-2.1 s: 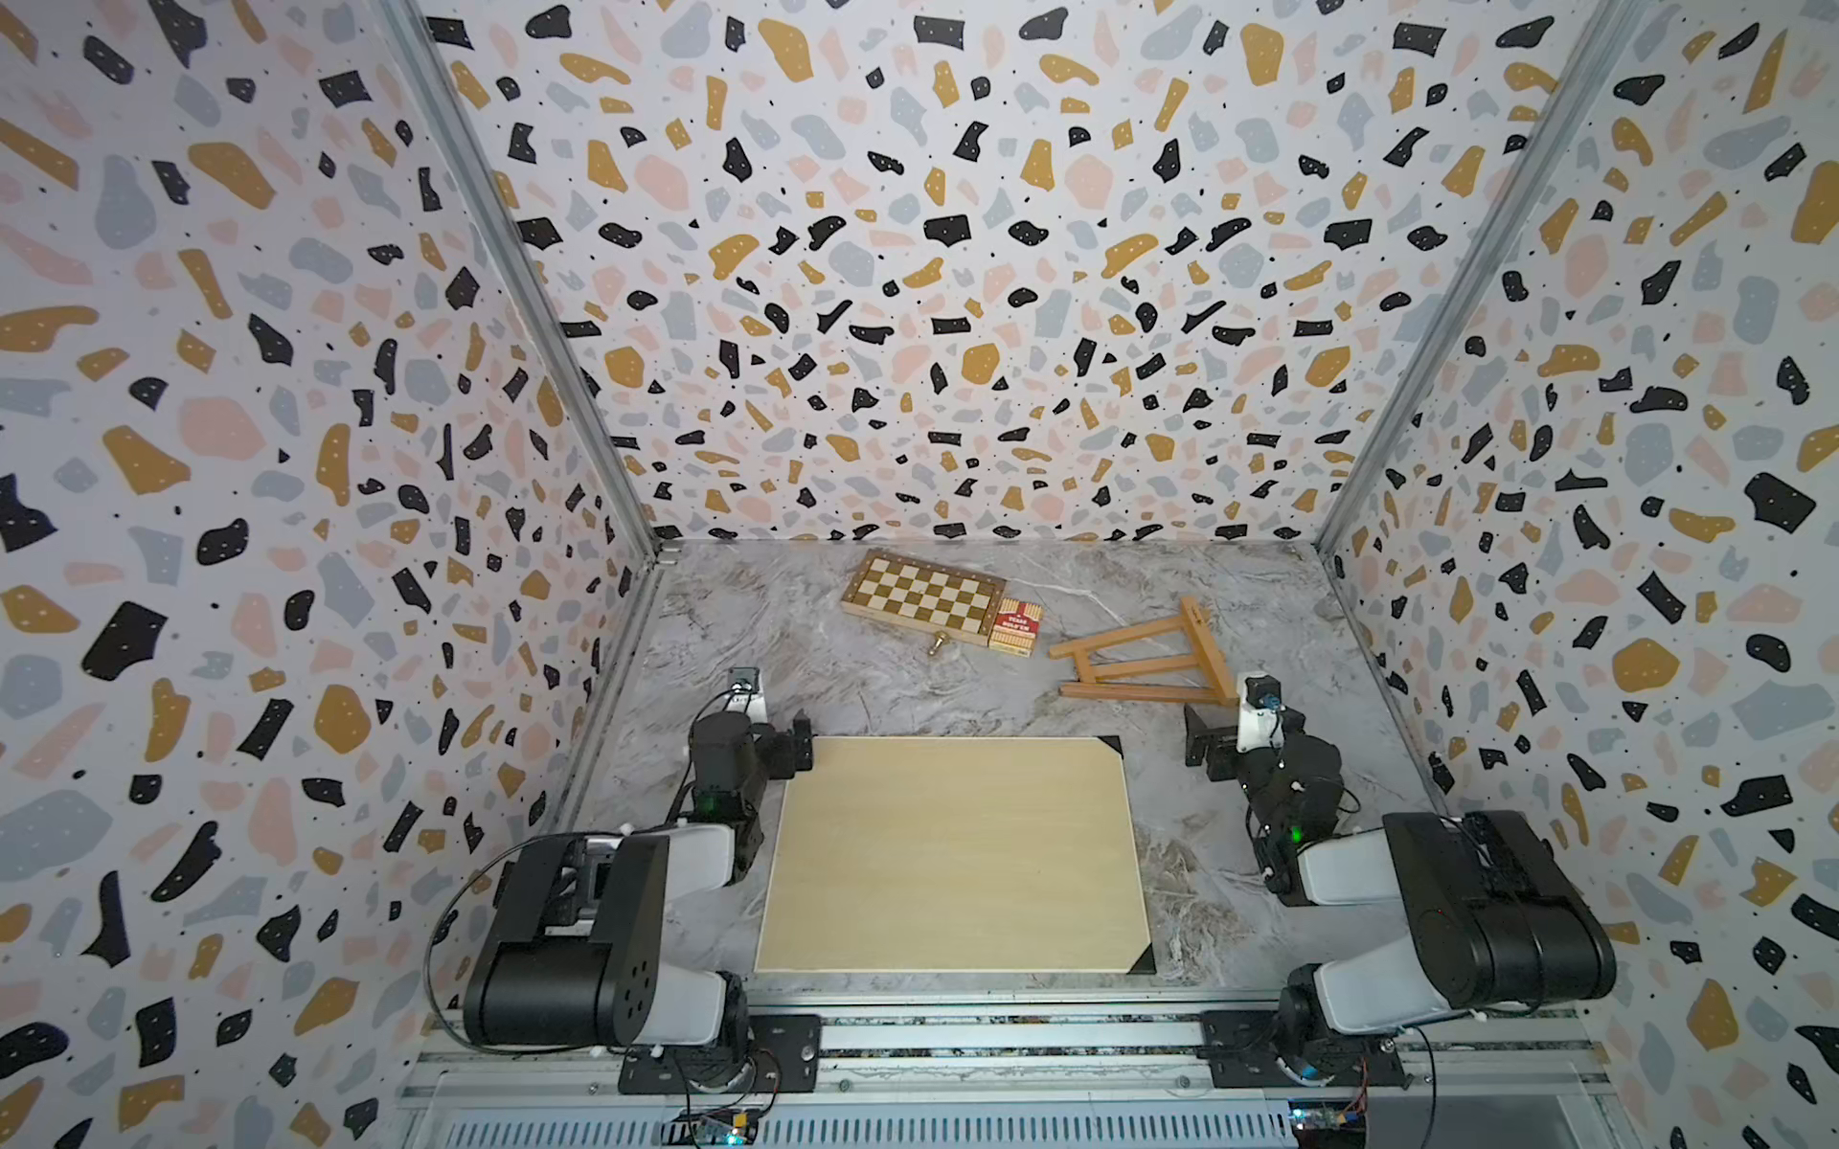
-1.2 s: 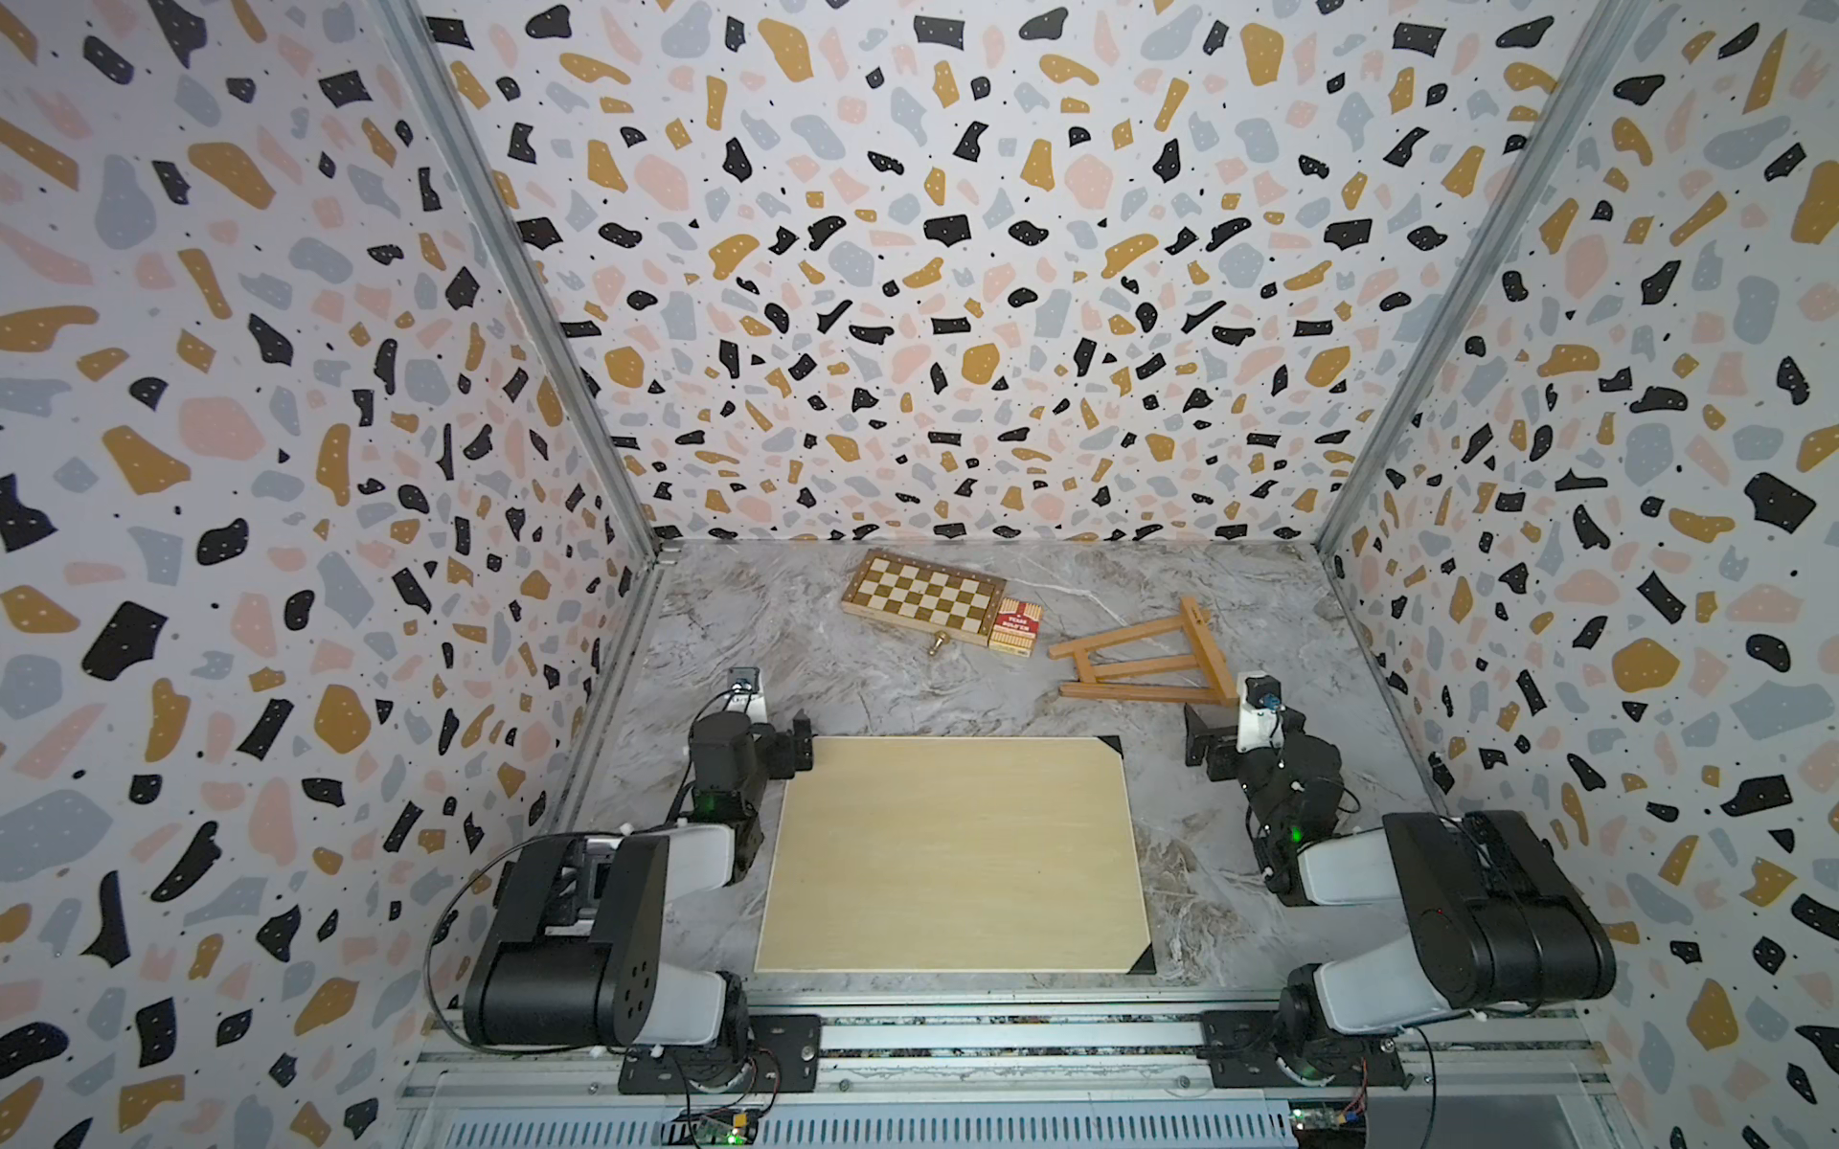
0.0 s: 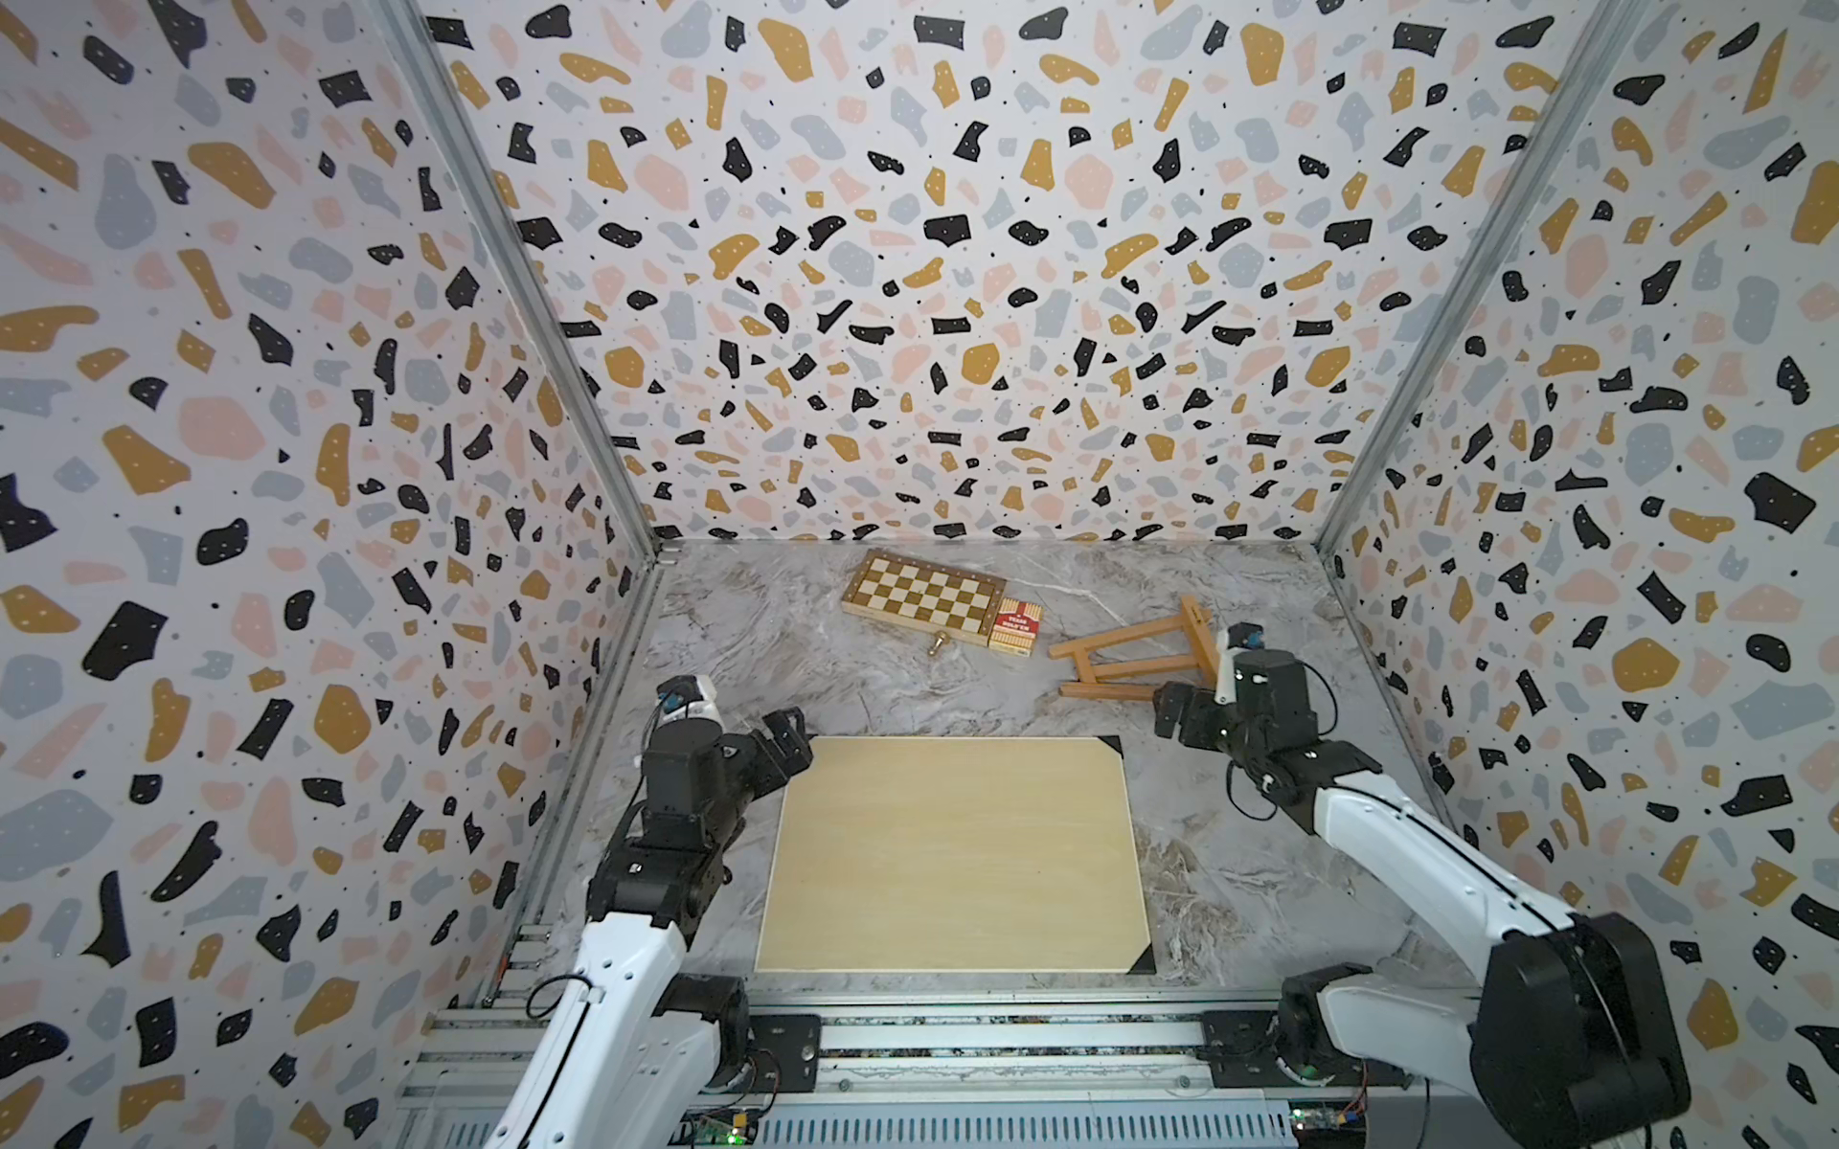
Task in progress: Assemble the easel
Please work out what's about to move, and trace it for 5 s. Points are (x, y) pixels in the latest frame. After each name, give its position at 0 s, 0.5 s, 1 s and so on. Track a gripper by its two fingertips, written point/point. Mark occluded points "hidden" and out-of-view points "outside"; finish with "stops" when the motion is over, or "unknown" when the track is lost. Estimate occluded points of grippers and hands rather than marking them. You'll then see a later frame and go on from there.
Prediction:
small wooden easel: (1149, 655) (1149, 655) (1149, 655) (1149, 655) (1153, 657) (1154, 659) (1160, 660) (1169, 658) (1161, 687) (1132, 724) (1113, 738)
left gripper: (793, 710)/(808, 755) (859, 730)/(861, 773) (878, 728)/(878, 772) (891, 724)/(891, 767) (892, 722)/(892, 767) (895, 720)/(895, 766) (903, 714)/(901, 762) (911, 709)/(906, 759) (973, 728)/(955, 784) (1055, 757)/(1029, 817) (1094, 764)/(1073, 826)
right gripper: (1161, 687)/(1158, 730) (1098, 681)/(1102, 719) (1090, 681)/(1100, 717) (1092, 681)/(1106, 715) (1092, 666)/(1105, 698) (1092, 653)/(1103, 681) (1099, 640)/(1113, 664) (1108, 624)/(1125, 647) (1105, 645)/(1121, 664) (1089, 679)/(1102, 697) (1076, 692)/(1088, 710)

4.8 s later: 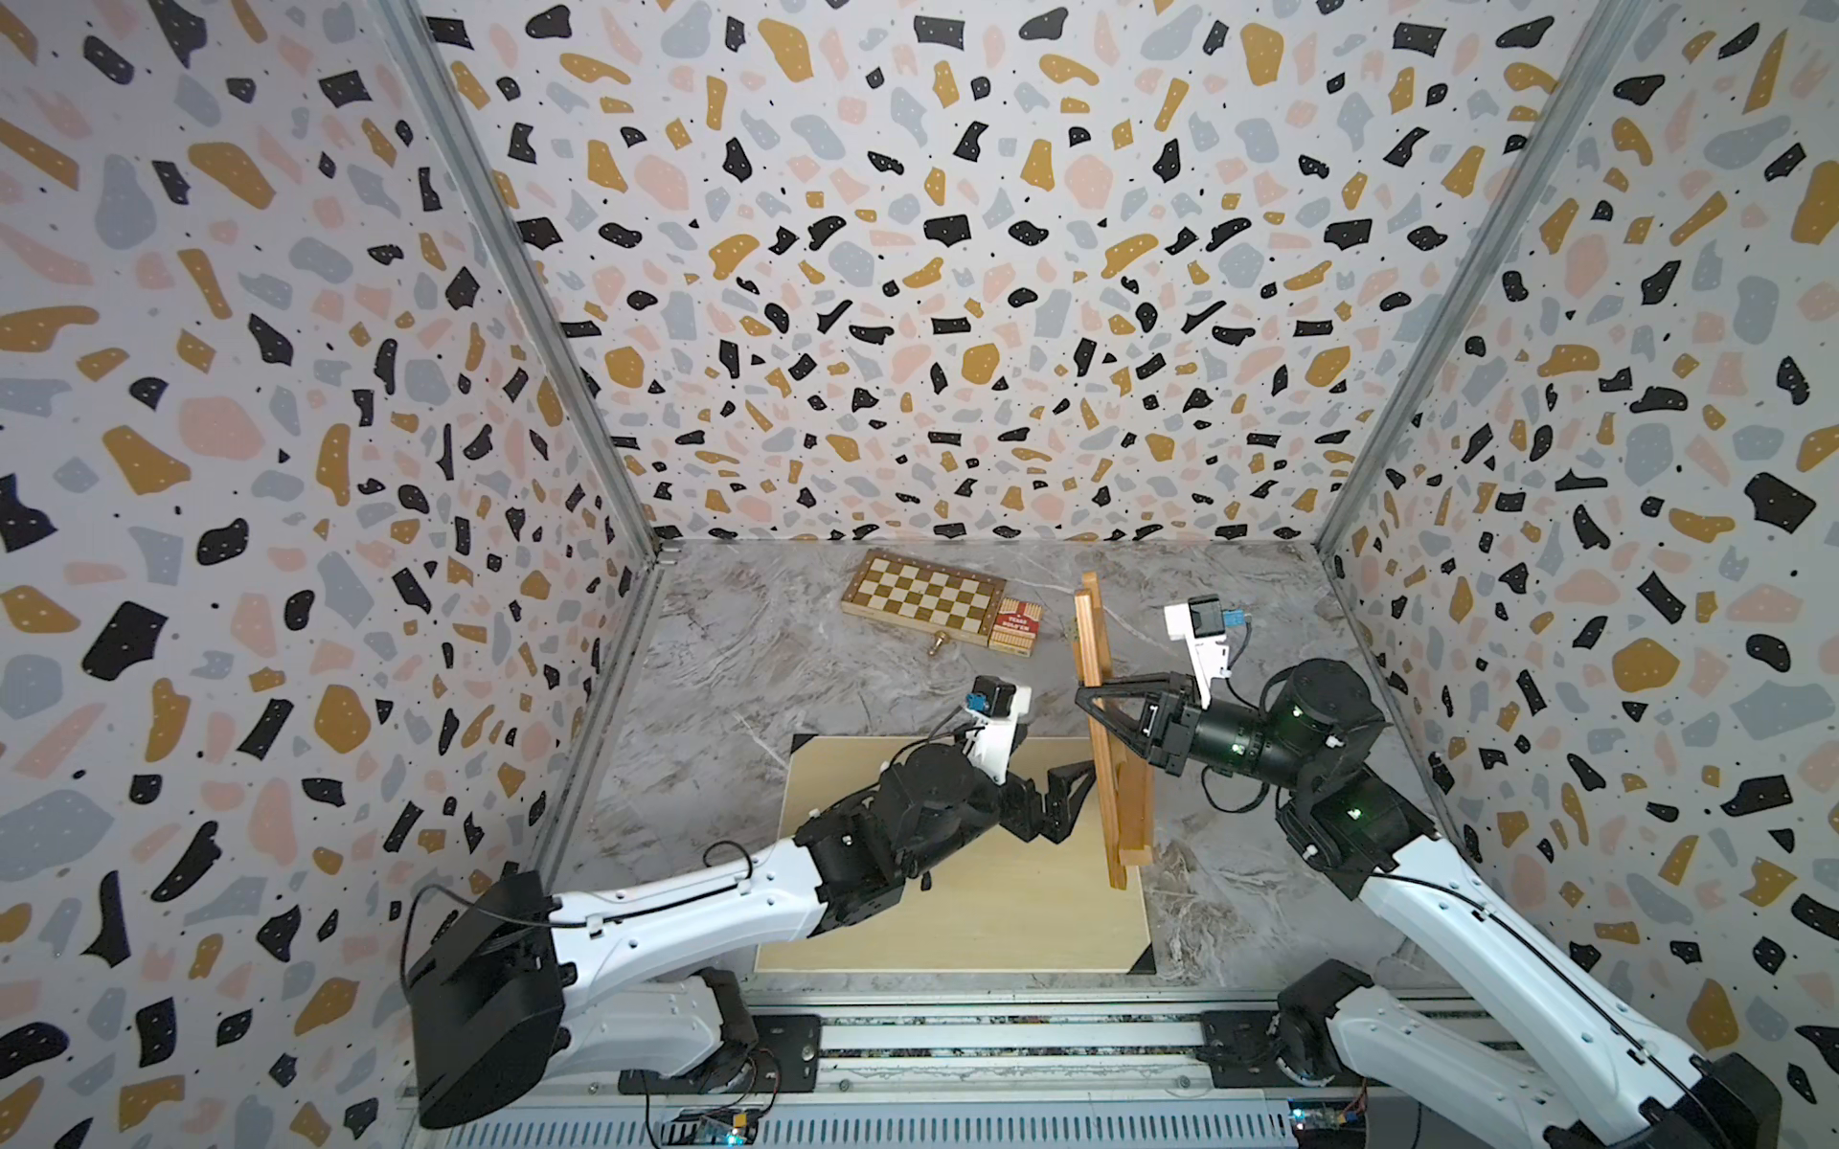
small wooden easel: (1115, 738) (1109, 738) (1109, 735) (1102, 708) (1074, 657) (954, 651) (918, 638) stops
left gripper: (1095, 767)/(1066, 830) (1092, 758)/(1083, 819) (1046, 727)/(1043, 770) (1000, 703)/(1002, 751) (944, 707)/(946, 766) (859, 689)/(870, 744) (834, 687)/(849, 741) (821, 690)/(840, 742) (814, 692)/(834, 744) (806, 695)/(829, 746) (800, 721)/(822, 770)
right gripper: (1077, 692)/(1089, 710) (1075, 692)/(1086, 710) (1077, 692)/(1089, 707) (1072, 667)/(1084, 684) (1039, 624)/(1053, 642) (910, 631)/(921, 654) (868, 637)/(874, 661) (852, 625)/(857, 652) (840, 629)/(846, 657) (840, 627)/(843, 662) (868, 638)/(872, 680)

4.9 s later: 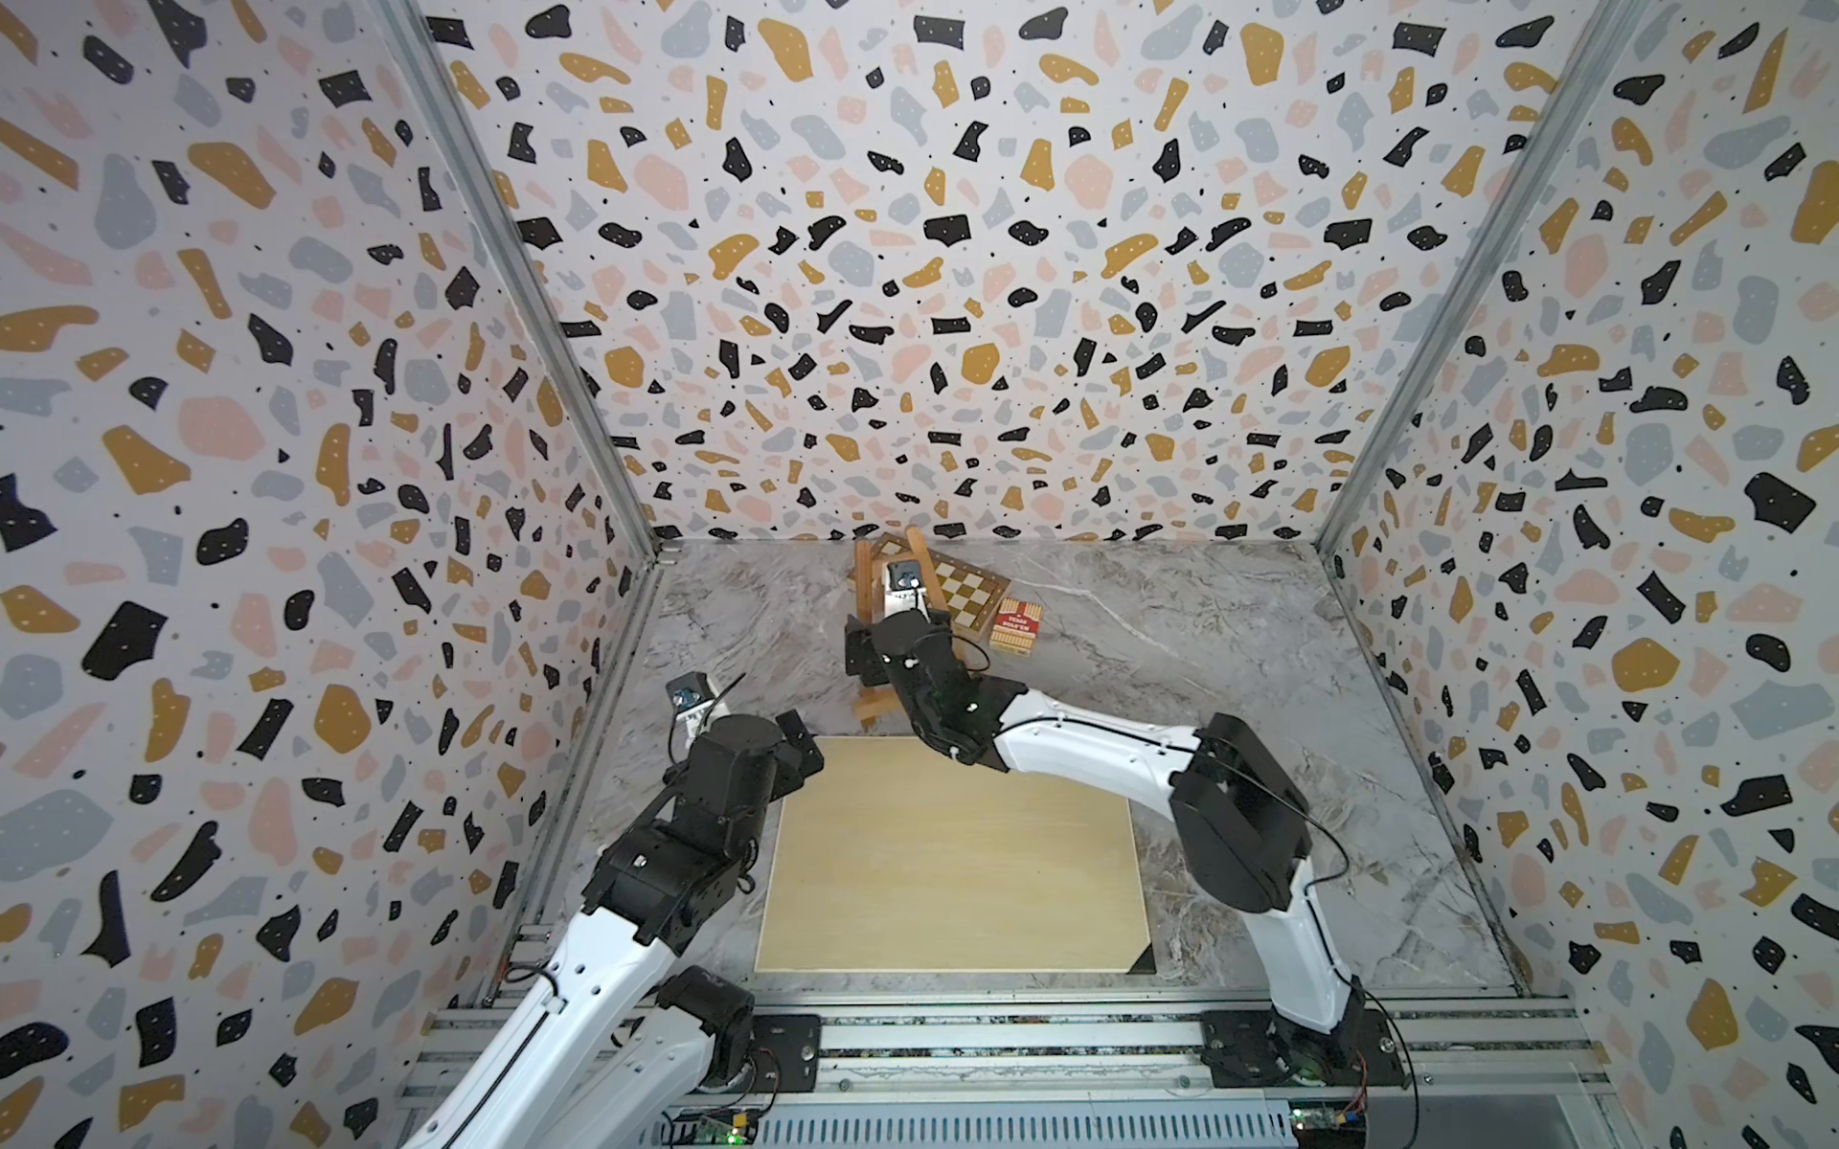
left gripper: (796, 712)/(819, 761) (828, 776)/(845, 824) (825, 814)/(843, 859) (829, 837)/(843, 880) (837, 842)/(849, 886) (852, 844)/(864, 892) (856, 845)/(868, 893) (869, 830)/(875, 881) (863, 830)/(869, 881) (852, 830)/(860, 879) (848, 823)/(859, 872)
right gripper: (848, 629)/(851, 669) (1003, 698)/(1014, 747) (1080, 797)/(1101, 829) (1109, 865)/(1133, 890) (1111, 887)/(1139, 907) (1119, 885)/(1145, 905) (1116, 890)/(1144, 907) (1110, 871)/(1139, 890) (1107, 892)/(1135, 912) (1104, 889)/(1128, 906) (1094, 870)/(1114, 887)

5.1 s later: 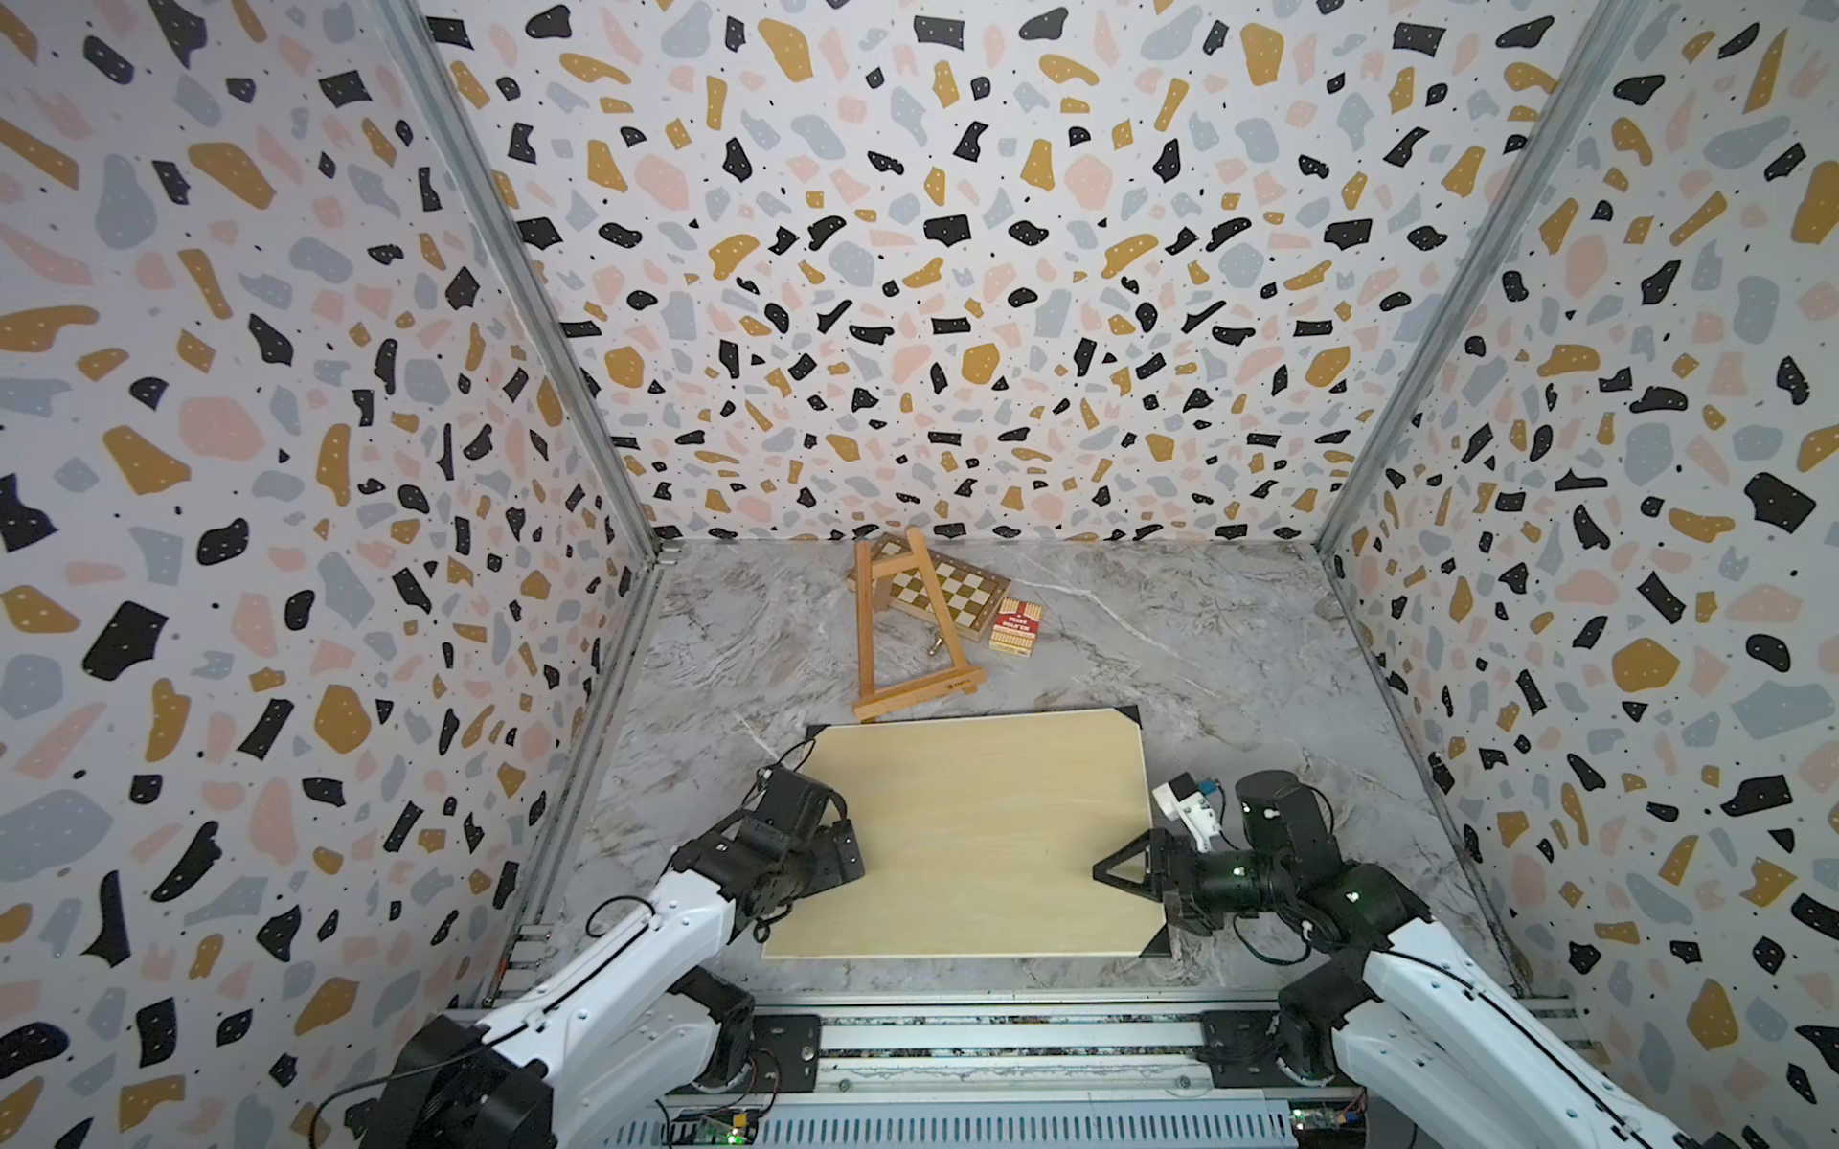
pale wooden board with black corners: (968, 833) (994, 830) (998, 824) (999, 822) (1000, 815) (998, 806) (995, 782) (986, 724) (983, 601) (1005, 533) (986, 525)
left gripper: (848, 822)/(859, 870) (868, 824)/(876, 876) (871, 828)/(879, 876) (871, 830)/(879, 876) (868, 830)/(879, 876) (863, 823)/(875, 872) (850, 785)/(857, 834) (831, 753)/(836, 804) (789, 652)/(785, 703) (760, 576)/(745, 609) (768, 546)/(760, 561)
right gripper: (1092, 867)/(1112, 885) (1100, 876)/(1118, 890) (1112, 863)/(1129, 876) (1124, 855)/(1139, 867) (1133, 846)/(1145, 858) (1133, 838)/(1144, 849) (1132, 816)/(1144, 827) (1132, 770)/(1144, 781) (1141, 659)/(1152, 670) (1164, 589)/(1176, 601) (1166, 577)/(1177, 592)

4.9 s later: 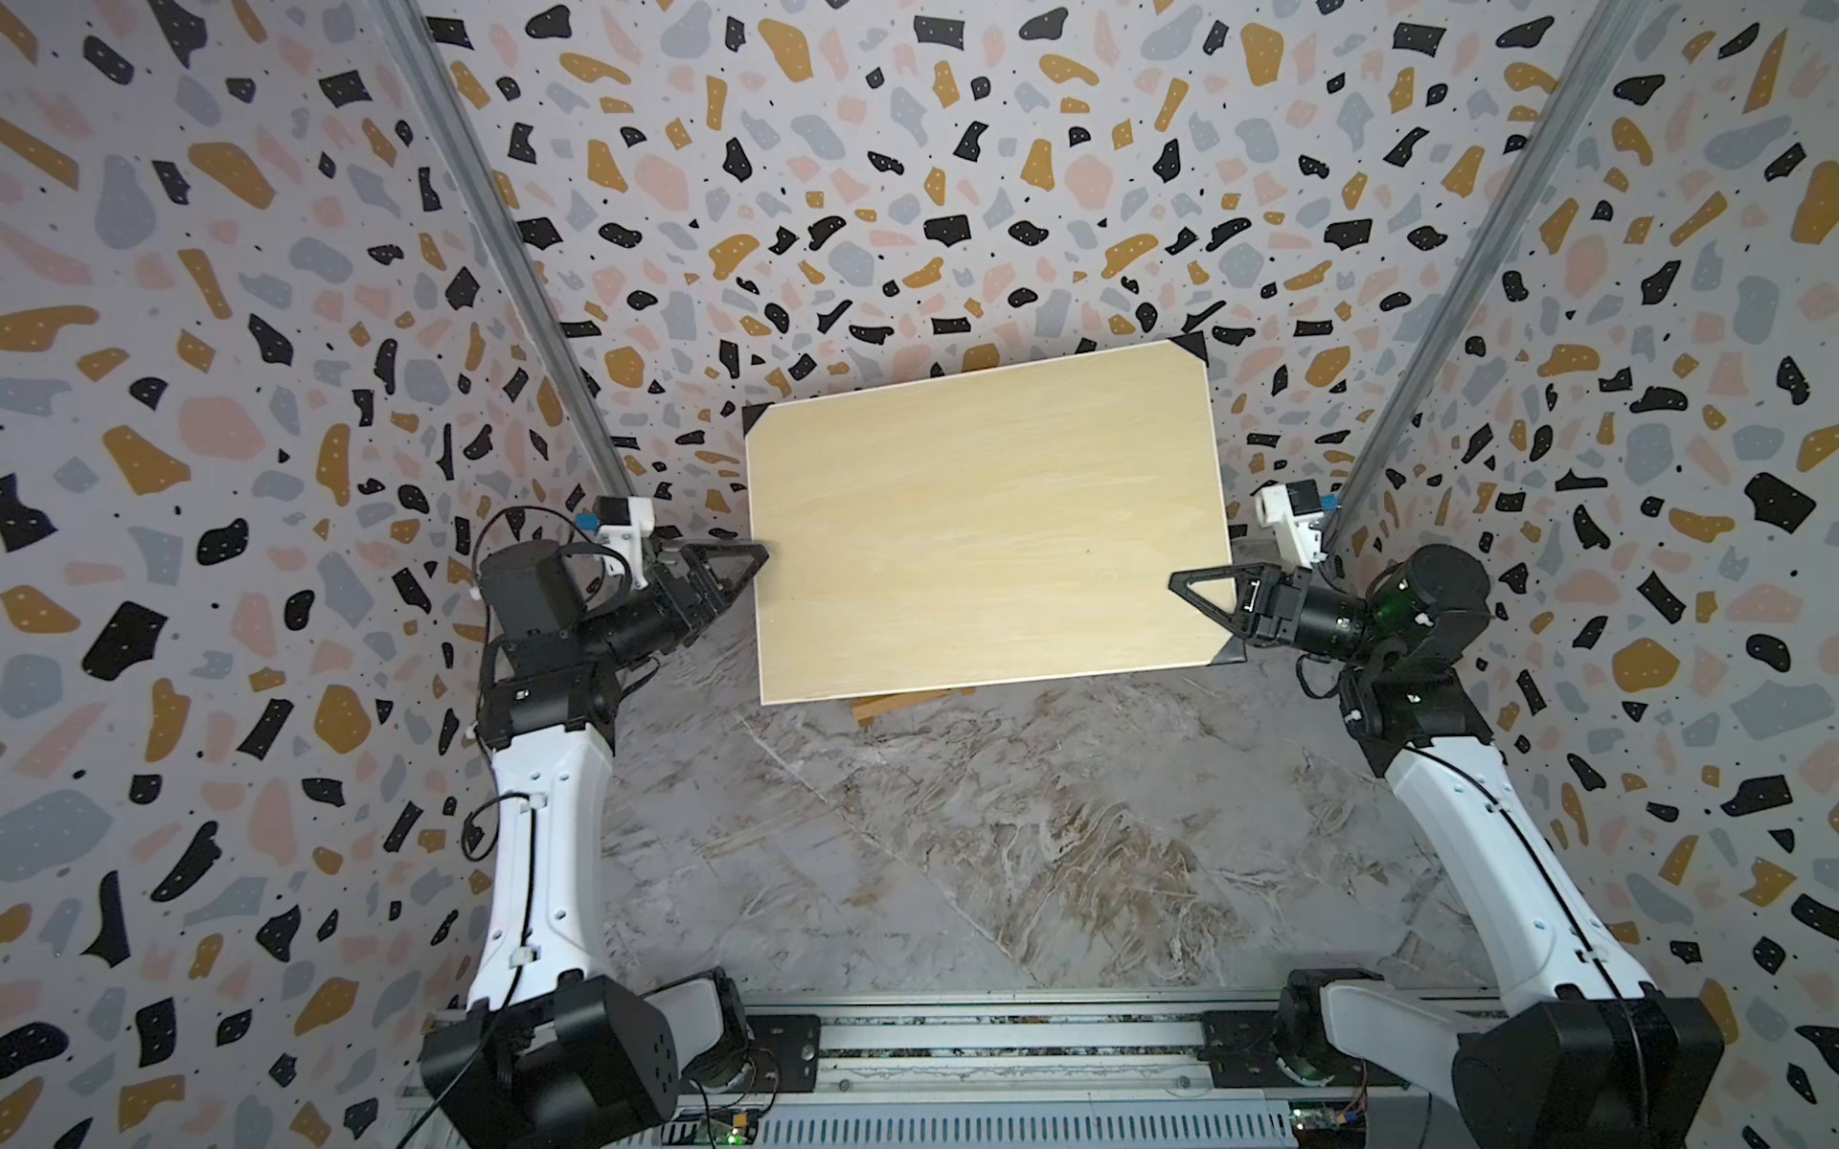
pale wooden board with black corners: (988, 526) (974, 524) (968, 523) (970, 528) (968, 540) (980, 544) (981, 554) (968, 554) (944, 558) (911, 560) (906, 556)
right gripper: (1167, 577)/(1178, 592) (1162, 577)/(1174, 592) (1163, 577)/(1174, 590) (1165, 577)/(1175, 589) (1169, 586)/(1181, 597) (1184, 576)/(1192, 588) (1181, 569)/(1190, 580) (1162, 567)/(1170, 580) (1127, 568)/(1137, 581) (1083, 574)/(1095, 586) (1067, 577)/(1077, 588)

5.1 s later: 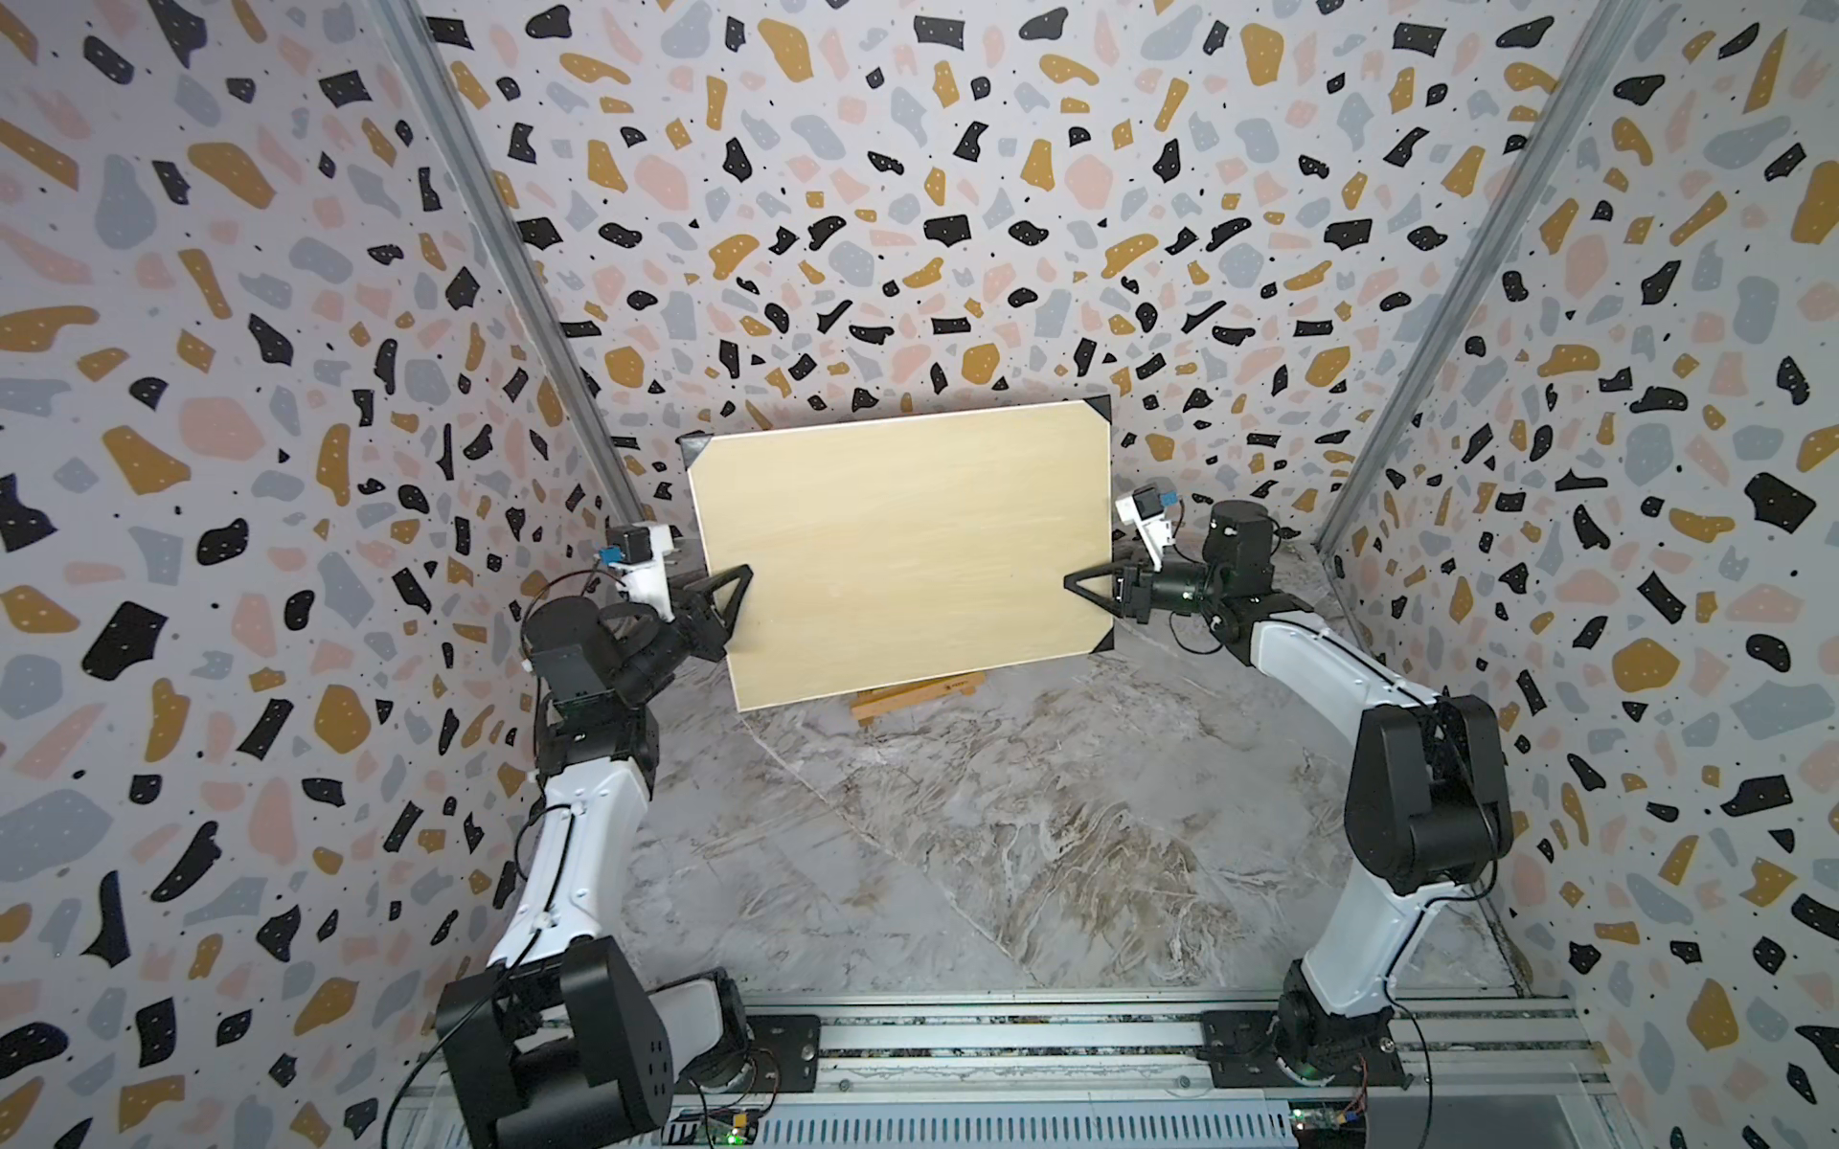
left gripper: (753, 566)/(747, 580) (753, 566)/(747, 580) (756, 574)/(750, 589) (756, 583)/(750, 597) (759, 595)/(754, 609) (762, 606)/(756, 620) (764, 616)/(758, 630) (769, 620)/(763, 634) (776, 613)/(770, 627) stops
right gripper: (1063, 577)/(1072, 589) (1052, 563)/(1060, 574) (1046, 572)/(1054, 583) (1037, 577)/(1049, 589) (1034, 585)/(1045, 593) stops

